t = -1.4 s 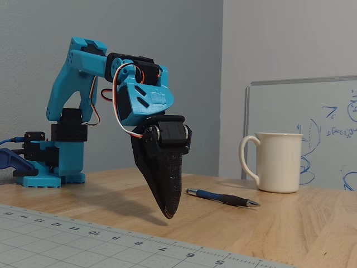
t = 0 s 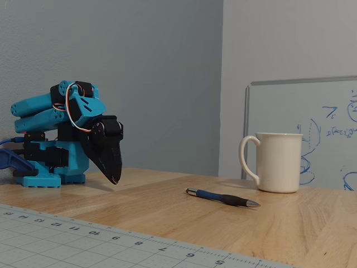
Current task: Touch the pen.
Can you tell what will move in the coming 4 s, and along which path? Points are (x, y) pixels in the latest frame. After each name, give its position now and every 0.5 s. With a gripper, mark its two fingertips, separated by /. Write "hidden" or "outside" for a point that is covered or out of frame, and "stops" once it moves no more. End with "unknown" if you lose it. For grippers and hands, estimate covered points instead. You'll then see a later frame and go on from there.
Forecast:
blue and black pen: (223, 198) (223, 198) (223, 198) (223, 198) (223, 198) (211, 200) stops
black robot gripper: (115, 184)/(117, 182) (150, 176)/(152, 173) (185, 167)/(187, 165) (220, 159)/(223, 156) (224, 188)/(226, 185) (219, 200)/(222, 198) (221, 183)/(224, 181) (213, 193)/(215, 190) (213, 196)/(215, 193)

